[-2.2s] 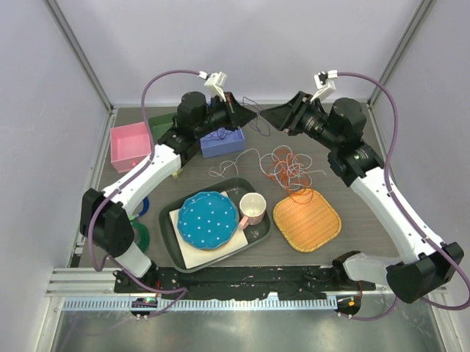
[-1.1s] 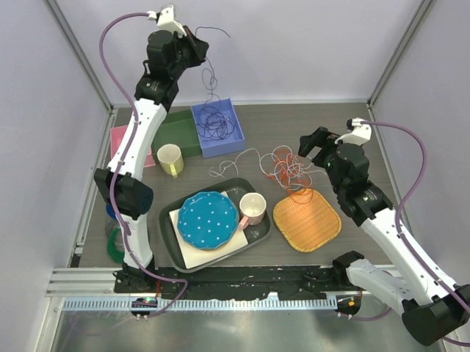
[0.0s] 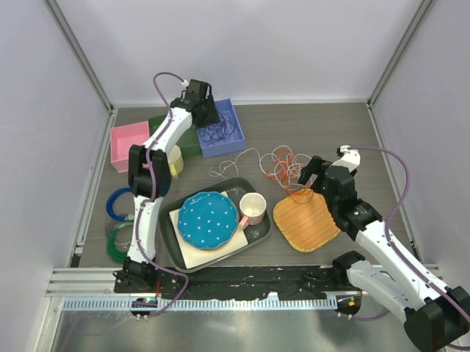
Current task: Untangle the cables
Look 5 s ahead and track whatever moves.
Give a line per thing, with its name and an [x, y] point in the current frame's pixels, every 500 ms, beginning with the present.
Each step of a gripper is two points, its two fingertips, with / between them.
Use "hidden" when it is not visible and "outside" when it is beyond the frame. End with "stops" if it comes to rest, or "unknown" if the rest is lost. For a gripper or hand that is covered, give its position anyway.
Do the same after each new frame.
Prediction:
orange cable: [291, 175] [291, 175] [291, 175] [290, 172] [297, 128] [305, 84] [303, 53] [302, 58] [282, 72] [263, 87] [213, 105]
robot's left gripper: [206, 126]/[219, 122] [204, 119]/[229, 115] [197, 162]/[222, 160] [193, 163]/[219, 160] [197, 165]/[222, 164] [204, 165]/[228, 166] [238, 156]/[259, 163] [274, 161]/[294, 170] [289, 152]/[289, 152] [256, 84]/[256, 84] [187, 78]/[188, 78]
robot's right gripper: [303, 170]/[327, 177] [297, 170]/[321, 177] [297, 180]/[317, 185] [304, 174]/[305, 174] [308, 126]/[309, 127] [326, 45]/[326, 45] [325, 12]/[325, 12] [328, 18]/[328, 19] [332, 27]/[332, 27] [304, 78]/[304, 78] [223, 104]/[224, 104]

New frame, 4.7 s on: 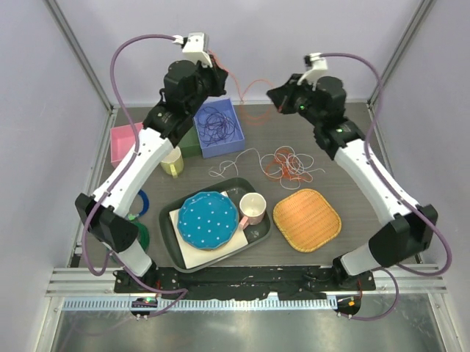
orange cable: [248, 95] [181, 114] [171, 128] [175, 131] stops
orange cable: [285, 166] [285, 166] [285, 166] [285, 166] [285, 166] [285, 166] [285, 164] [284, 161] [310, 154] [308, 153] [305, 150]
orange cable: [287, 169] [287, 169] [287, 169] [287, 169] [287, 169] [287, 169] [287, 166] [287, 163] [306, 183] [293, 203] [287, 203]
robot's left gripper: [224, 71]/[225, 71] [170, 87]/[170, 87] [167, 103]/[167, 103] [158, 114]/[181, 105] [198, 137]/[224, 133] [213, 176]/[238, 177] [215, 174]/[241, 175] [213, 175]/[239, 176] [237, 178]/[262, 185] [276, 165]/[296, 179] [283, 151]/[305, 164]
robot's right gripper: [268, 93]/[268, 93] [191, 109]/[192, 109] [182, 120]/[193, 117] [215, 120]/[240, 115] [294, 151]/[321, 153] [290, 173]/[307, 168] [294, 174]/[301, 172] [299, 153]/[300, 153] [319, 122]/[320, 122] stops

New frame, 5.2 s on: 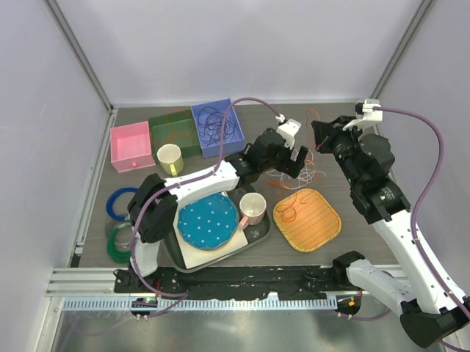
orange cable: [304, 149] [299, 146] [294, 143] [257, 144] [190, 102] [170, 86] [174, 97] [179, 108] [180, 117] stops
white cable: [248, 163] [248, 163] [248, 163] [248, 163] [241, 163] [219, 165] [217, 165] [216, 166] [222, 165] [267, 160] [300, 160]
robot's left gripper: [282, 152]/[304, 165] [290, 156]/[311, 170] [292, 162]/[293, 162] [245, 111]/[246, 111] [156, 54]/[156, 54] [142, 30]/[142, 30] [177, 64]/[178, 64] [172, 72]/[173, 72] [171, 85]/[172, 85] [163, 83]/[163, 83] [163, 84]/[164, 84]
robot's right gripper: [314, 122]/[315, 122] [312, 124]/[313, 124] [312, 125]/[312, 125] [300, 128]/[325, 128] [301, 127]/[327, 127] [289, 129]/[313, 122] [255, 138]/[272, 128] [246, 163]/[259, 159] [260, 150]/[260, 150] [359, 130]/[360, 130] [358, 134]/[358, 134]

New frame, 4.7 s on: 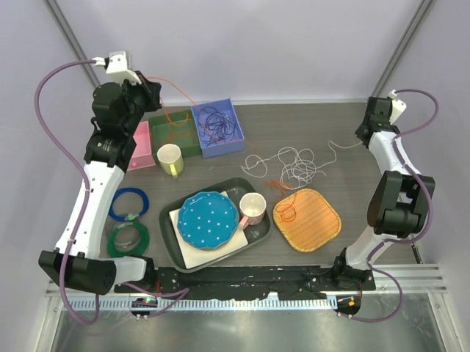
orange cable: [188, 109] [174, 121] [167, 89] [170, 90] [174, 114] [176, 130] stops
white cable: [300, 158] [300, 162] [301, 162] [302, 162] [302, 162] [302, 162] [302, 162] [302, 162] [300, 162] [295, 160] [280, 132]
robot's left gripper: [158, 84]/[159, 83] [167, 79]/[168, 79] [153, 40]/[154, 40] [151, 29]/[151, 29] [158, 71]/[158, 70] [161, 112]/[163, 111] [152, 120]/[176, 109] [172, 165]/[197, 157] [168, 168]/[193, 161] [168, 168]/[192, 161] [218, 161]/[239, 169]
robot's right gripper: [366, 136]/[366, 136] [345, 128]/[360, 136] [331, 108]/[356, 118] [326, 111]/[351, 120] [325, 111]/[350, 120] [322, 111]/[347, 119] [315, 113]/[339, 120] [284, 126]/[308, 129] [275, 140]/[296, 148] [286, 142]/[286, 143] [275, 99]/[276, 99]

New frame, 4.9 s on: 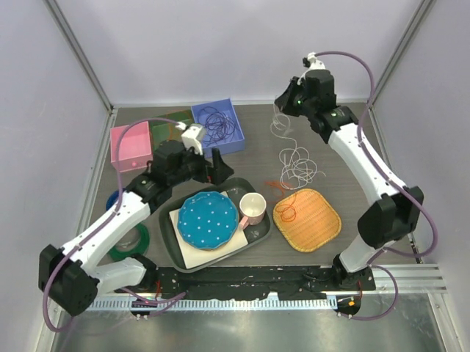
white cable: [282, 130] [265, 147] [264, 147] [252, 137] [197, 115] [153, 103] [144, 113] [137, 119] [126, 117] [125, 124] [120, 121]
robot's left gripper: [211, 164]/[232, 170] [248, 130]/[267, 142] [262, 119]/[280, 132] [256, 122]/[257, 122] [191, 85]/[192, 85] [135, 81]/[135, 81] [111, 110]/[111, 110] [117, 103]/[118, 102] [108, 101]/[109, 100] [103, 97]/[104, 97] [109, 108]/[109, 107]
robot's right gripper: [277, 102]/[277, 103] [268, 105]/[269, 105] [266, 105]/[266, 105] [265, 108]/[282, 111] [316, 134]/[345, 143] [320, 164]/[347, 173] [326, 162]/[352, 174] [326, 164]/[353, 176] [327, 164]/[353, 176] [324, 165]/[350, 177] [321, 167]/[347, 178]

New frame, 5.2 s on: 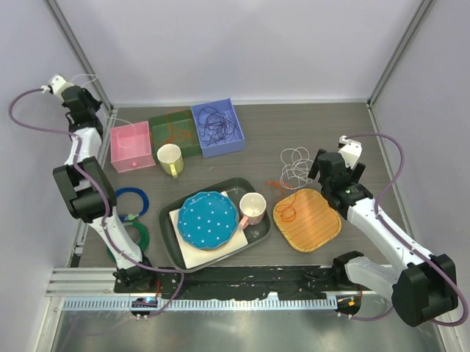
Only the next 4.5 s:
white cable: [113, 117] [120, 126] [127, 136] [131, 140] [132, 138] [132, 138] [132, 138] [132, 136] [131, 134] [128, 128]
robot's left gripper: [91, 98]/[92, 98] [105, 117]/[106, 116] [125, 134]/[126, 133] [125, 148]/[134, 132] [120, 139]/[133, 119] [124, 131]/[138, 117] [132, 131]/[141, 125] [132, 127]/[135, 125] [135, 128]/[135, 127] [126, 133]/[126, 132]

